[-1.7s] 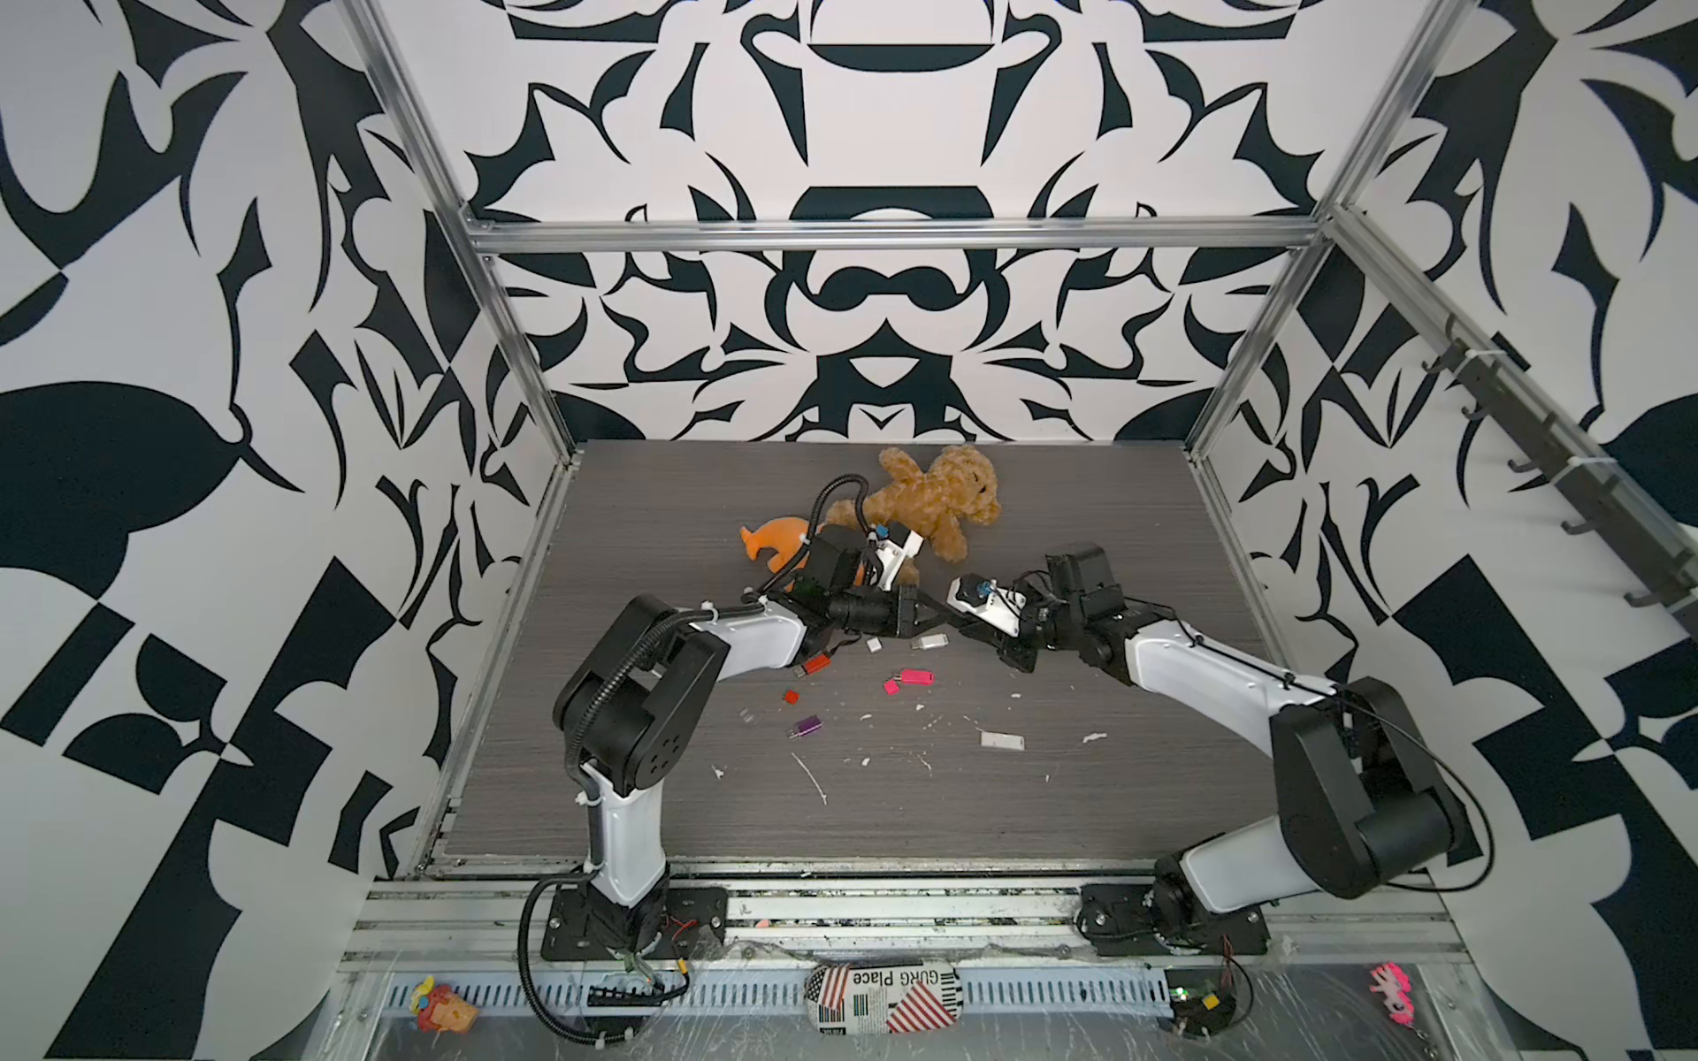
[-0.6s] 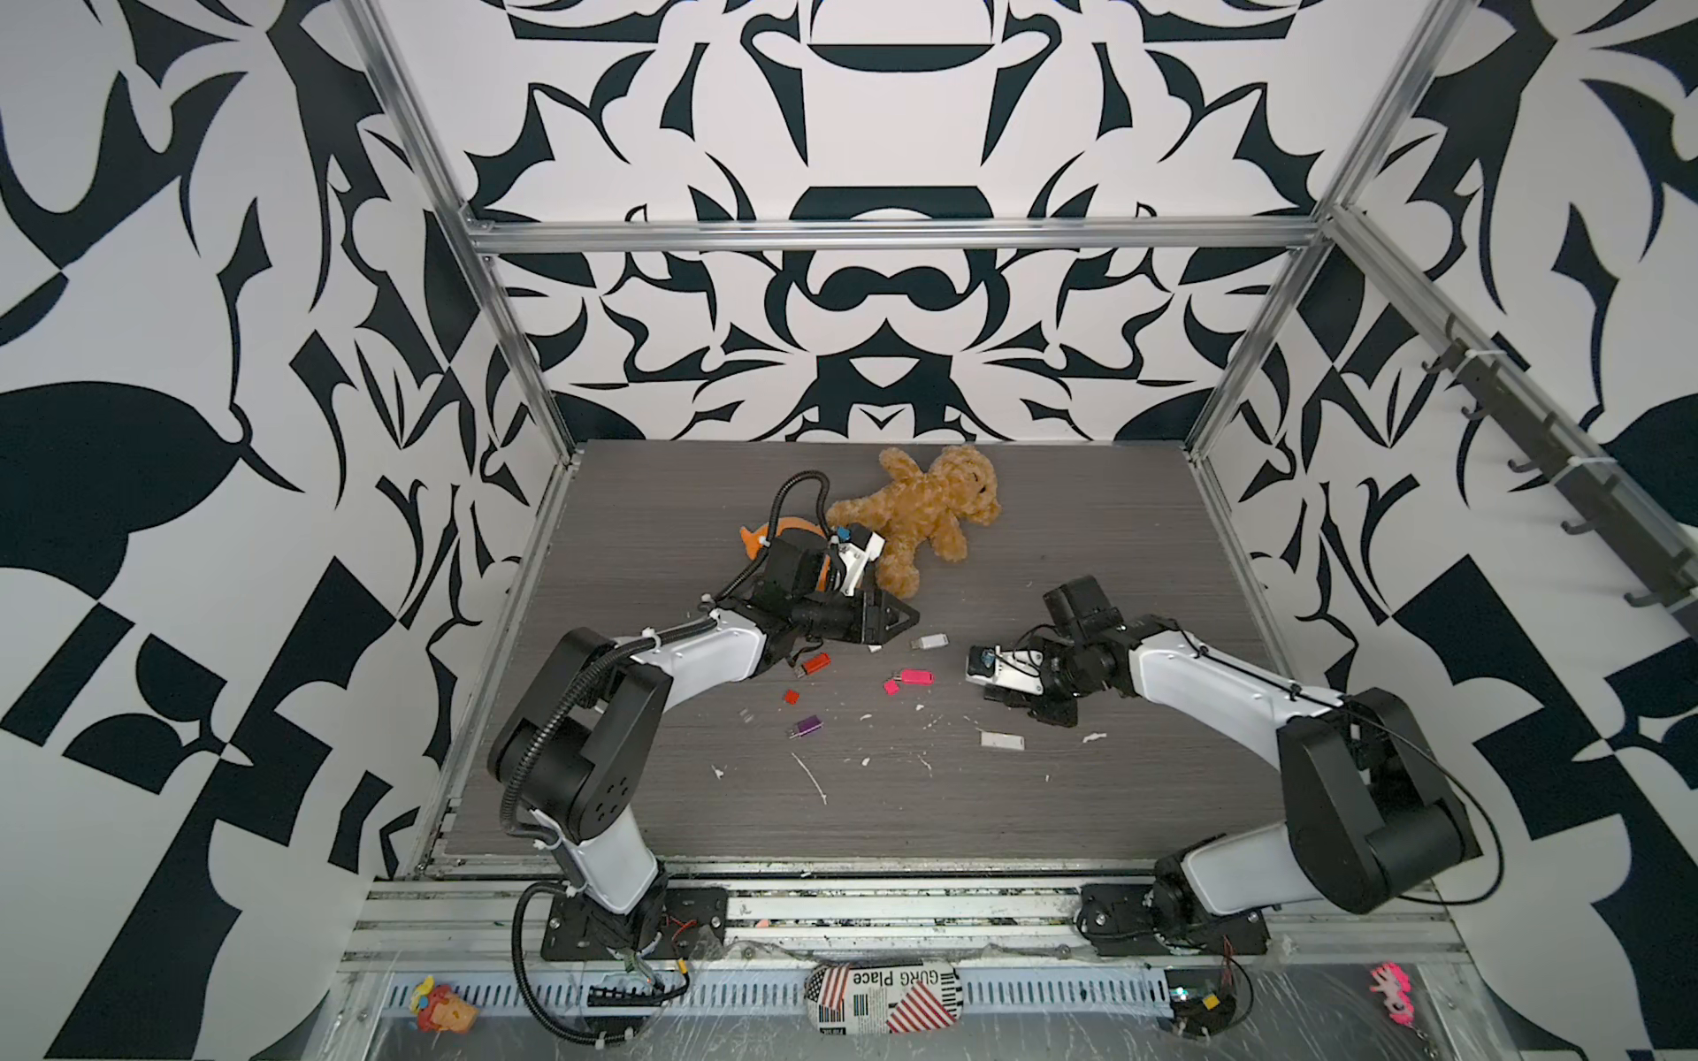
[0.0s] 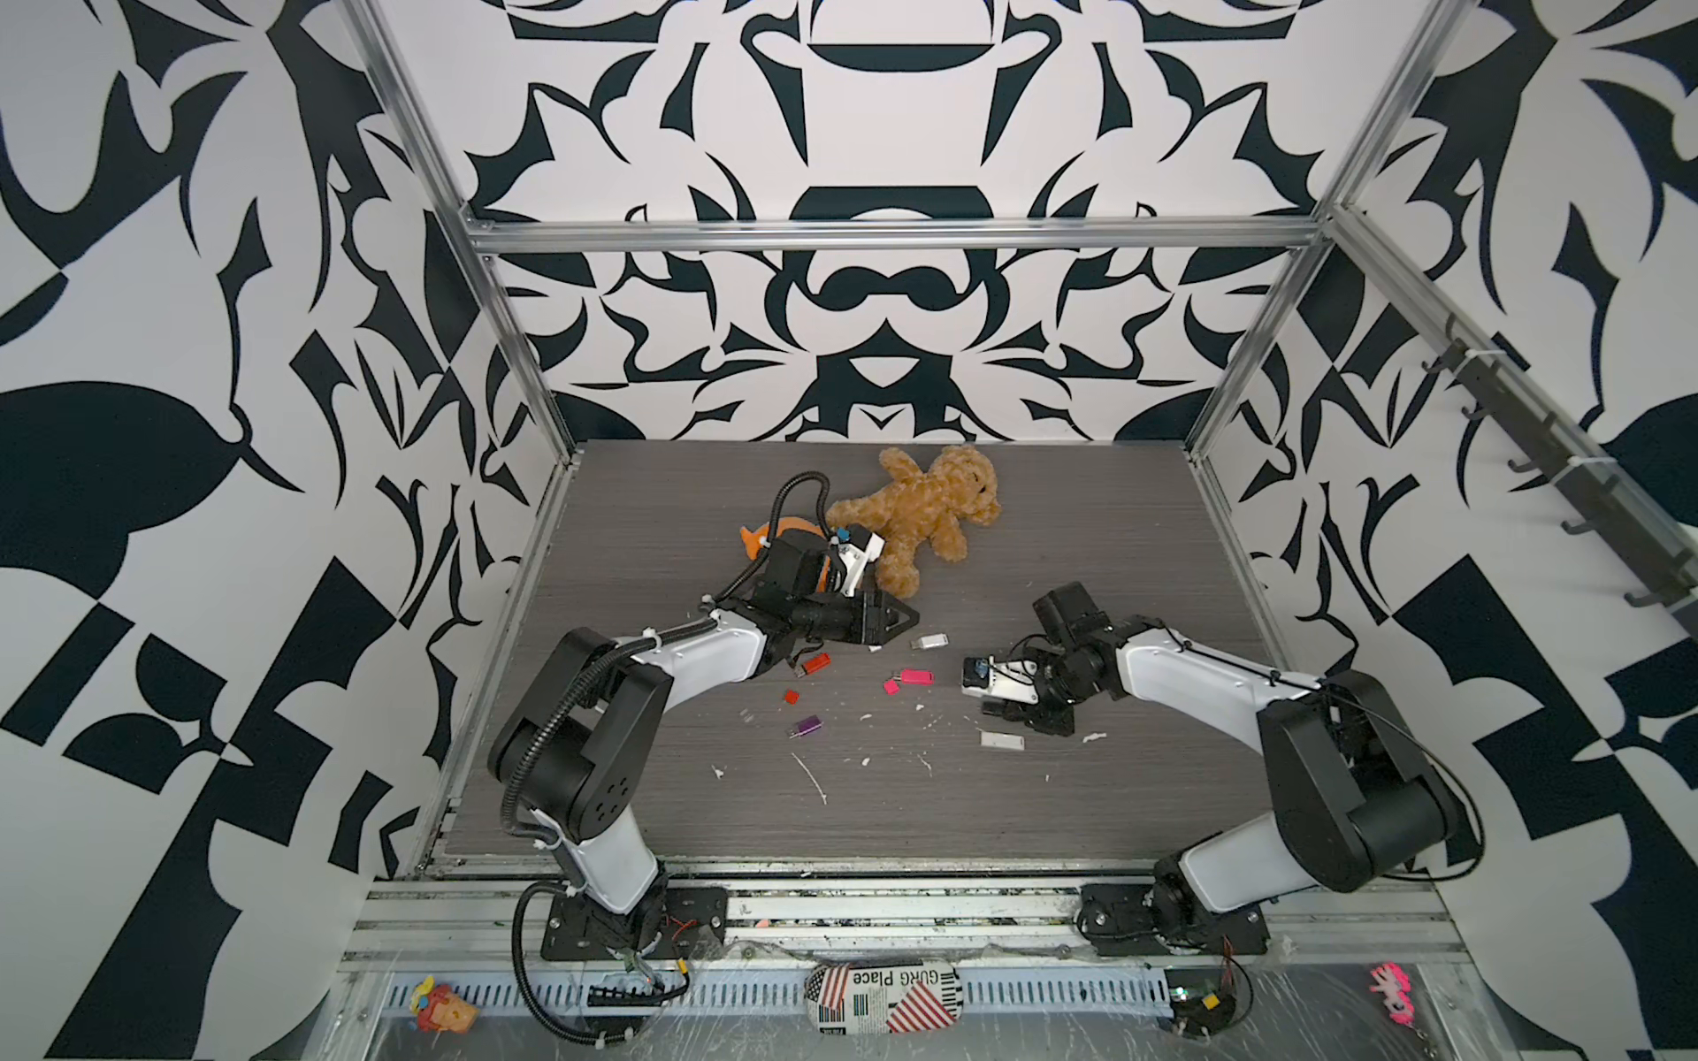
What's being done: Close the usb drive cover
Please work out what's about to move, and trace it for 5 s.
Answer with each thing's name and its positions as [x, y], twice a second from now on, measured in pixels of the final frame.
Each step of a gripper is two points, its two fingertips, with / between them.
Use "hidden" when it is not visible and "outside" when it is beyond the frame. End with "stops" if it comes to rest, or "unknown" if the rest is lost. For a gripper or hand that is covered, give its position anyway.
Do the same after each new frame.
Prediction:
robot's left gripper: [901, 621]/[919, 622] [898, 624]/[916, 625] [863, 615]/[882, 614] [840, 614]/[861, 611] stops
robot's right gripper: [1006, 714]/[1006, 705] [1006, 716]/[1006, 695] [965, 672]/[964, 649] [902, 681]/[898, 659] [894, 690]/[886, 669] [893, 695]/[886, 675] [888, 700]/[884, 687] [880, 706]/[875, 686] [885, 708]/[881, 687] stops

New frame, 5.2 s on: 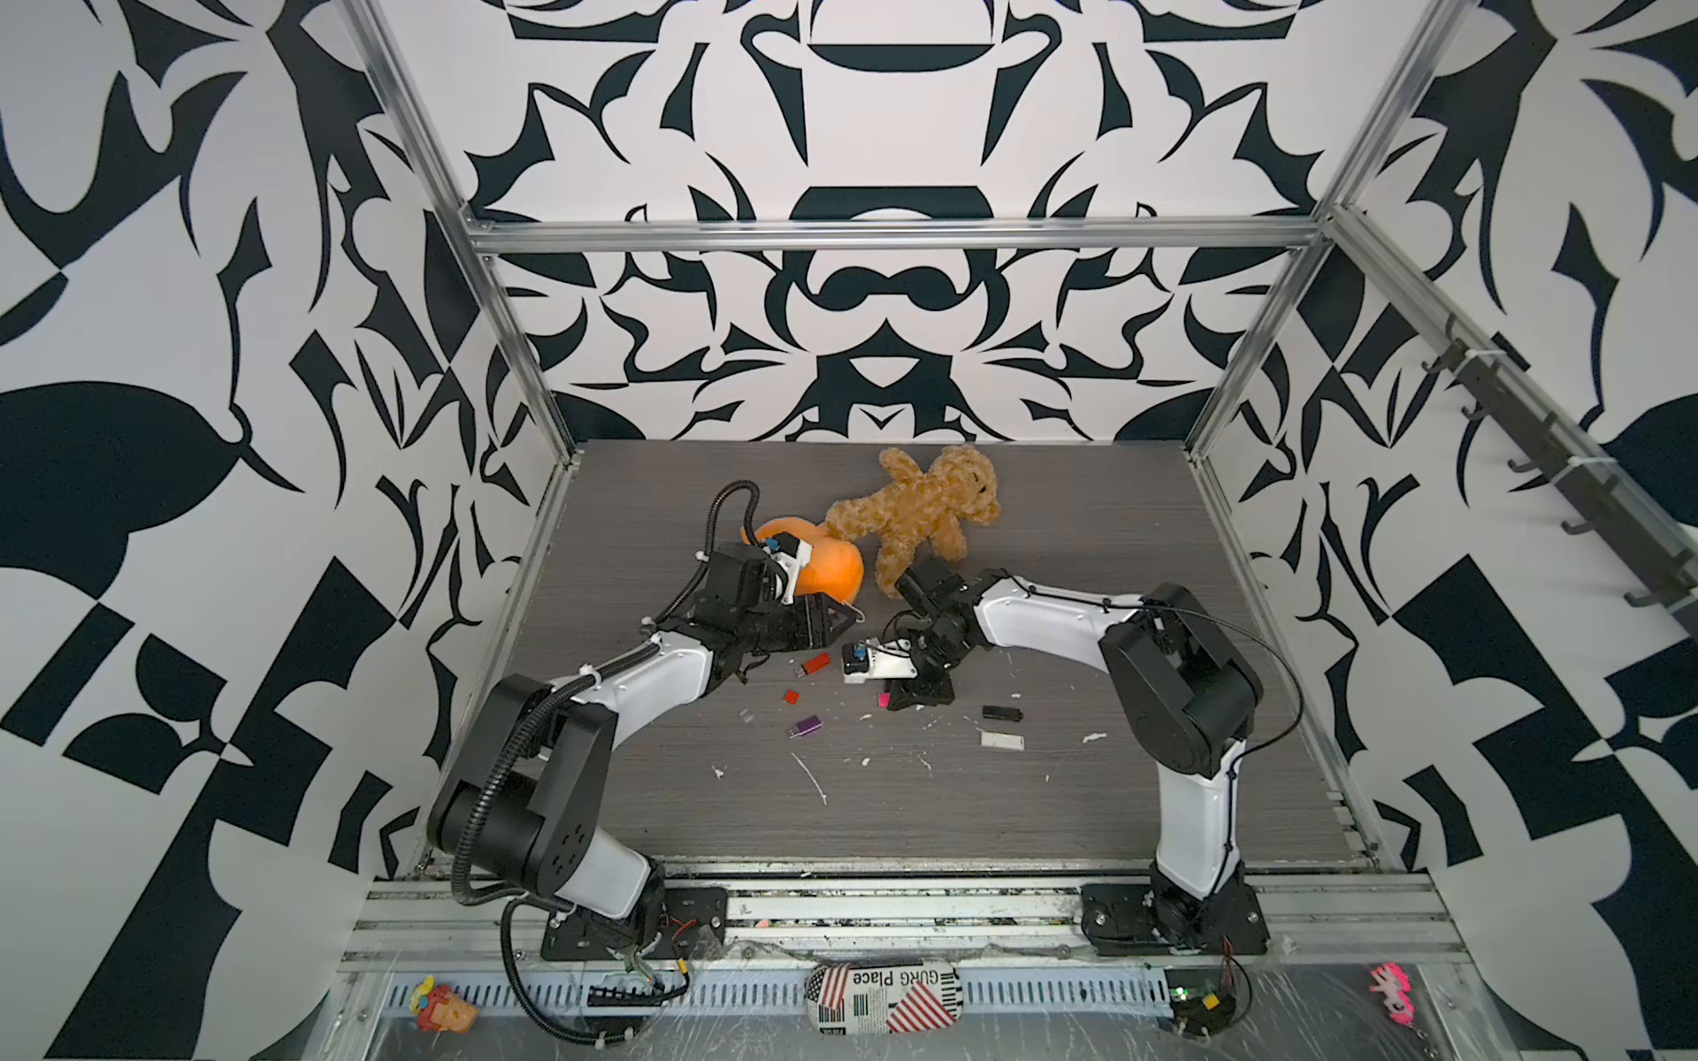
pink usb cap: [886, 700] [881, 695] [881, 699] [881, 686] [877, 672] [872, 663] stops
robot's left gripper: [834, 624]/[856, 620] [834, 624]/[856, 621] [833, 626]/[855, 622] [836, 651]/[855, 644] [857, 663]/[870, 655] stops
robot's right gripper: [891, 705]/[889, 690] [888, 701]/[885, 688] [885, 702]/[883, 693] [887, 687]/[886, 677] [882, 674]/[882, 664] [876, 666]/[877, 656] [873, 663]/[874, 653] [889, 673]/[889, 648] [920, 670]/[918, 645] [920, 683]/[917, 660] [919, 680]/[917, 669]

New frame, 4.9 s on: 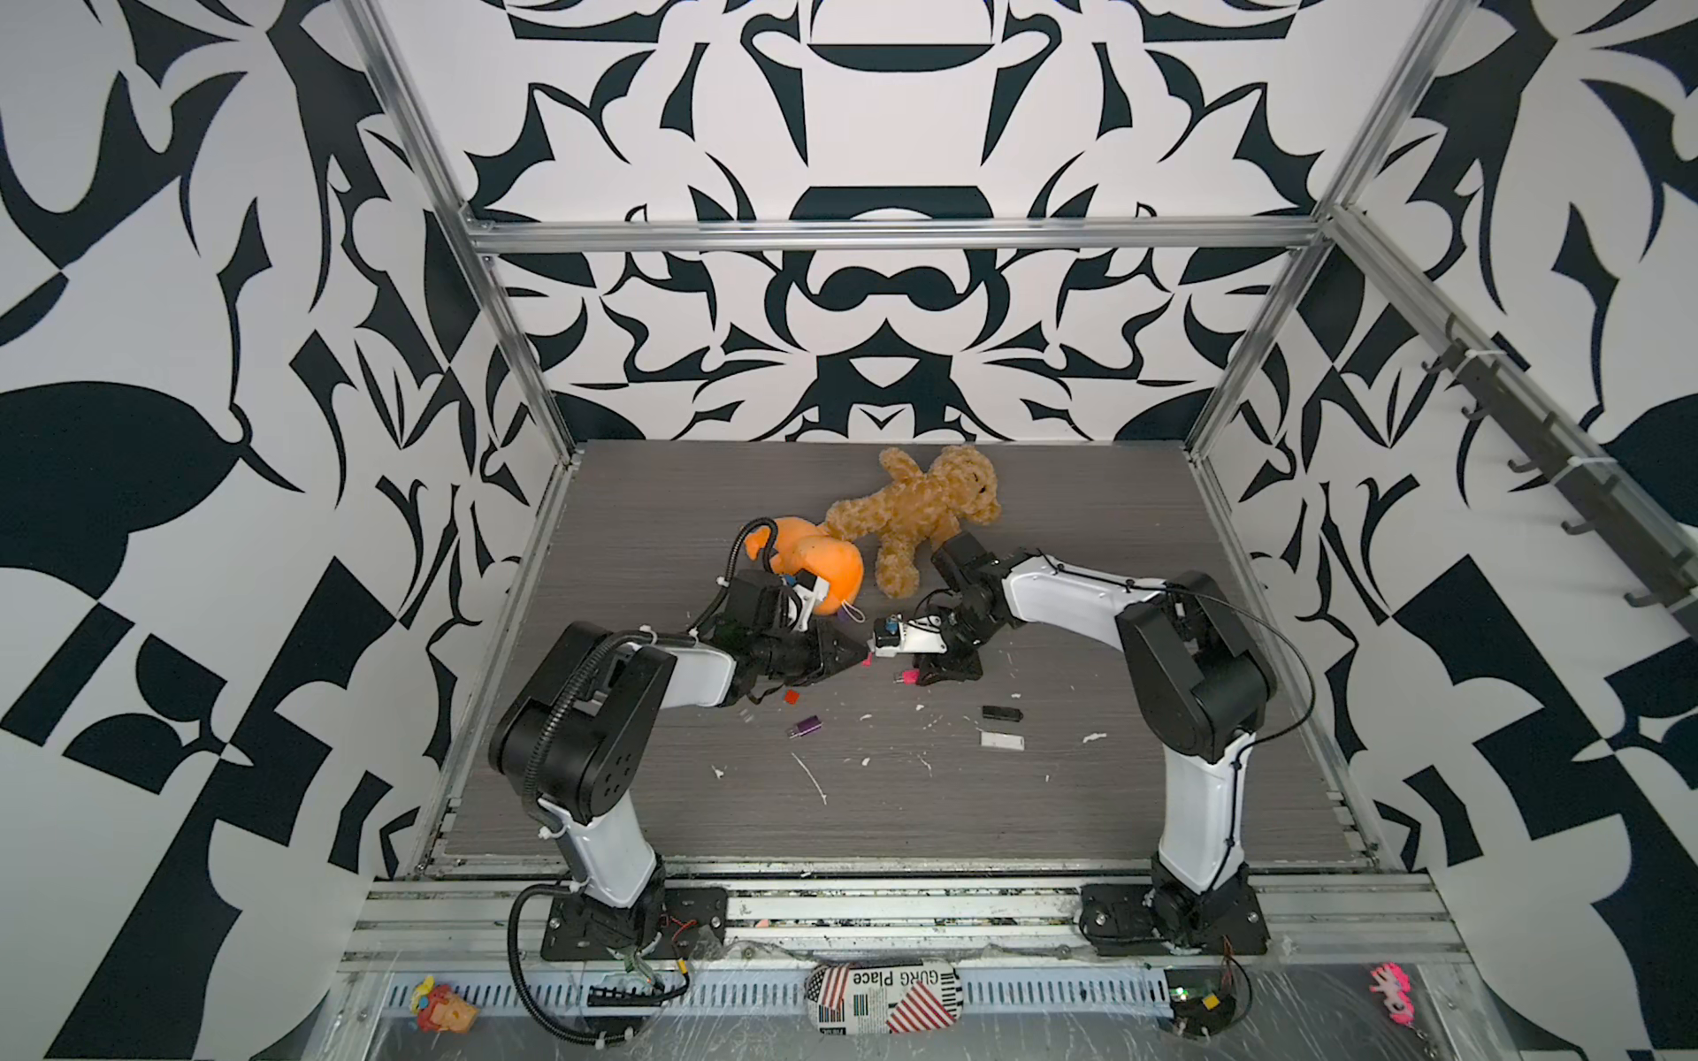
pink usb drive: [915, 676] [903, 663] [891, 650] [887, 643] stops
robot's right gripper: [920, 681]/[917, 666] [913, 671]/[912, 661] [899, 658]/[901, 648] [894, 648]/[895, 638] stops

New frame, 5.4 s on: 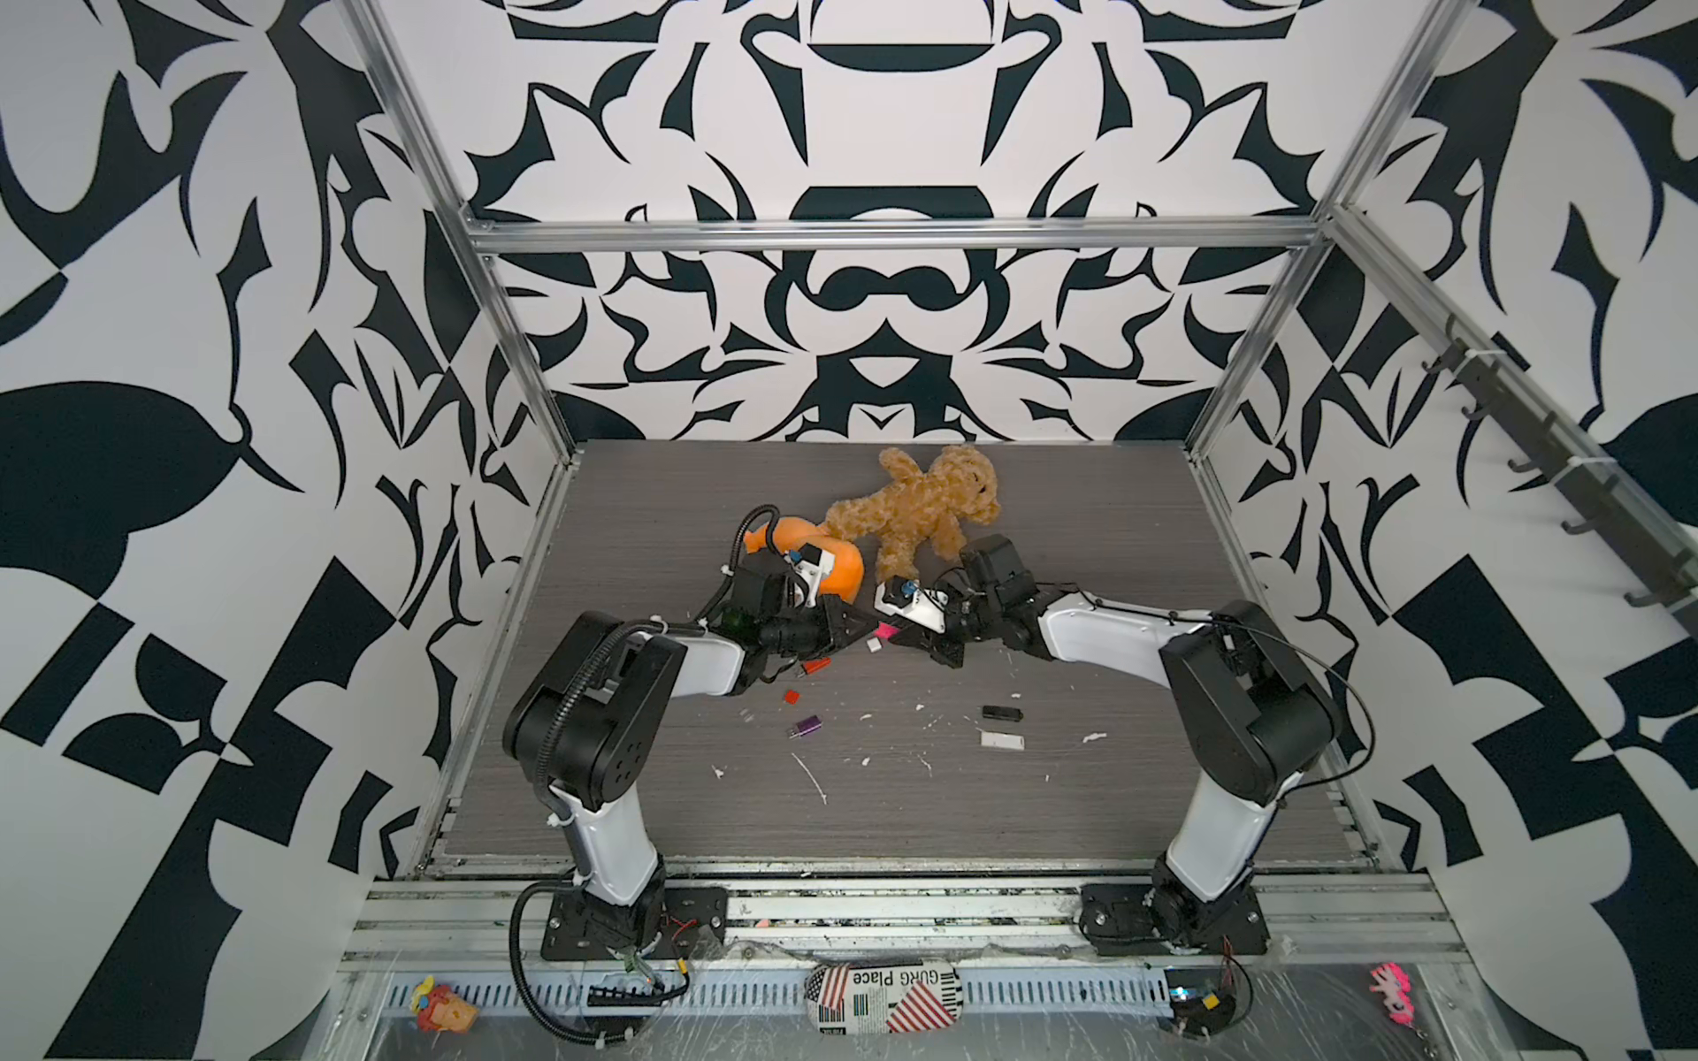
pink usb drive: [889, 631] [917, 634] [969, 651] [991, 679] [995, 685] stops
pink usb cap: [878, 629] [907, 630] [956, 648] [978, 676] [982, 683] stops
robot's left gripper: [880, 630]/[882, 629] [883, 637]/[895, 632] [870, 621]/[885, 618] [867, 626]/[883, 622] [867, 627]/[883, 623] [867, 628]/[883, 623] [865, 633]/[881, 629] [839, 614]/[856, 609] [826, 620]/[844, 614] stops
robot's right gripper: [889, 636]/[890, 627] [912, 632]/[912, 621] [984, 661]/[984, 651] [999, 687]/[999, 677] [1001, 692]/[1001, 682] [1005, 697]/[1005, 675] [1007, 676]/[1008, 654] [907, 641]/[904, 619] [886, 645]/[881, 623] stops

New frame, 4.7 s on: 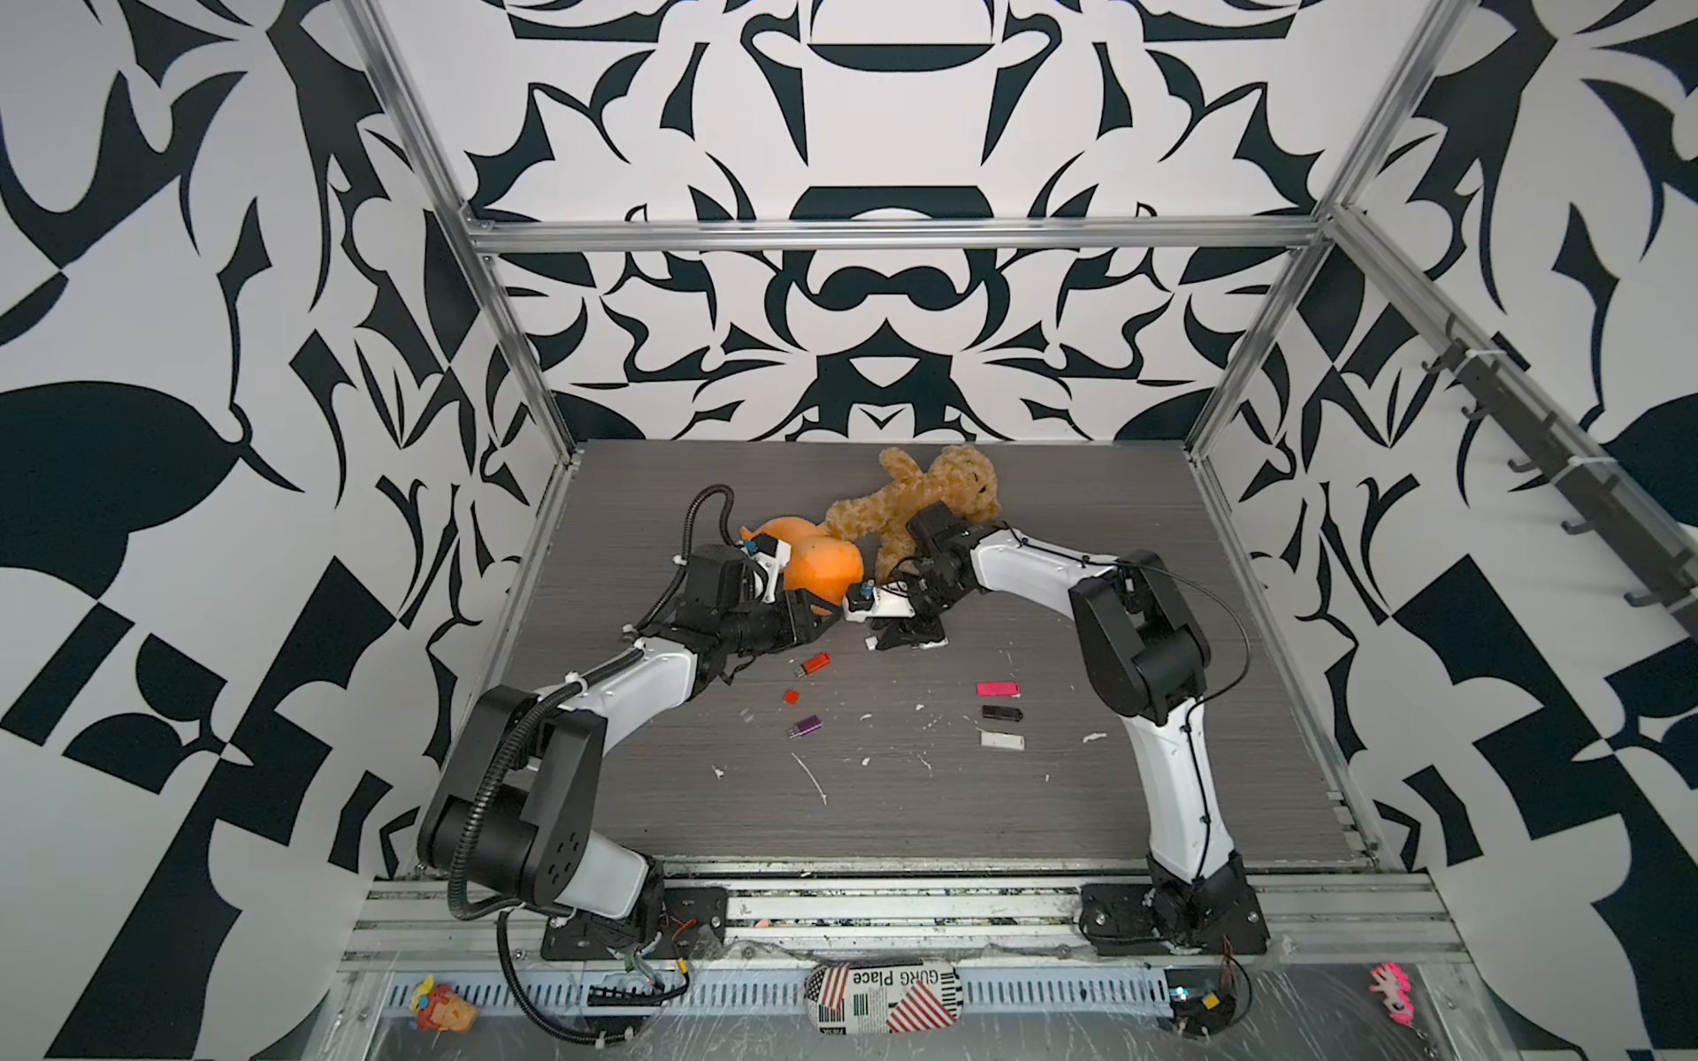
robot's left gripper: [824, 623]/[841, 616] [824, 623]/[842, 616] [824, 625]/[842, 619] [832, 631]/[847, 623] [860, 640]/[870, 633] stops
robot's right gripper: [879, 646]/[875, 628] [875, 651]/[870, 633] [875, 649]/[872, 640] [882, 646]/[880, 637] [881, 635]/[880, 625] [875, 631]/[875, 621] [873, 633]/[872, 623] [873, 634]/[872, 618] [912, 635]/[911, 611] [937, 637]/[936, 614] [937, 646]/[935, 626]

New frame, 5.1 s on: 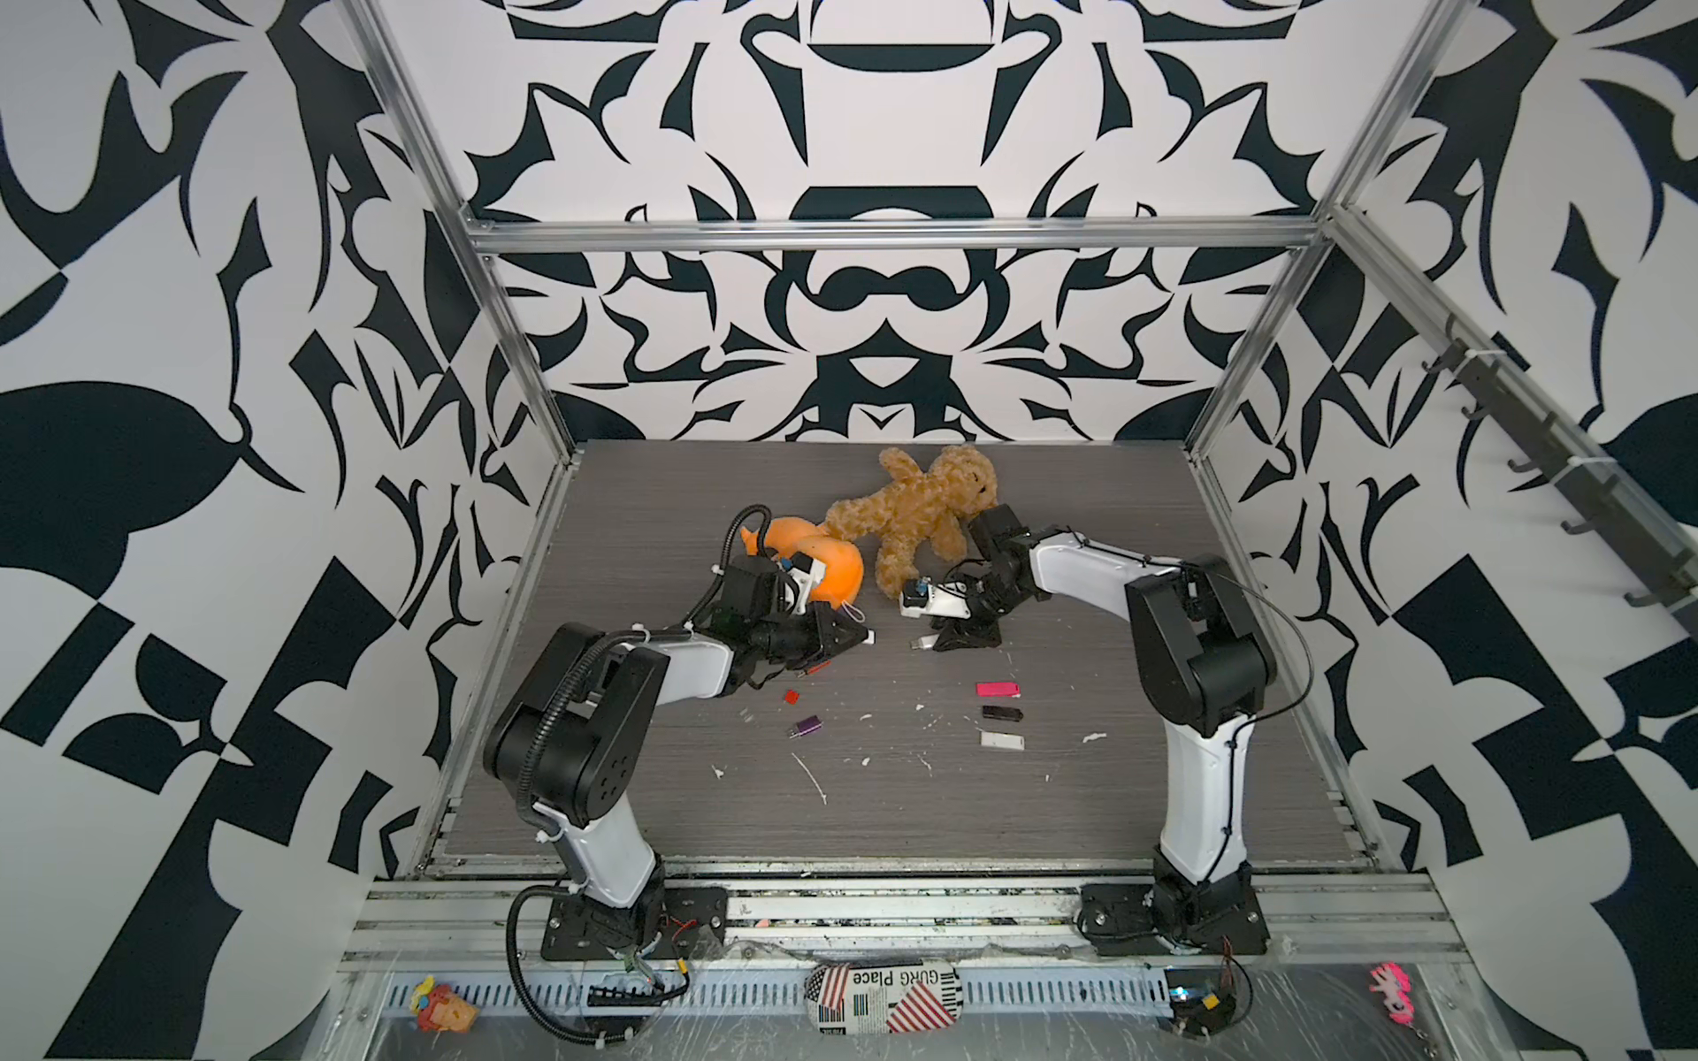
white usb drive: [931, 642] [929, 639] [921, 645] [906, 635] stops
robot's right gripper: [937, 647]/[934, 627] [934, 643]/[933, 634] [931, 651]/[932, 641] [906, 645]/[907, 634] stops

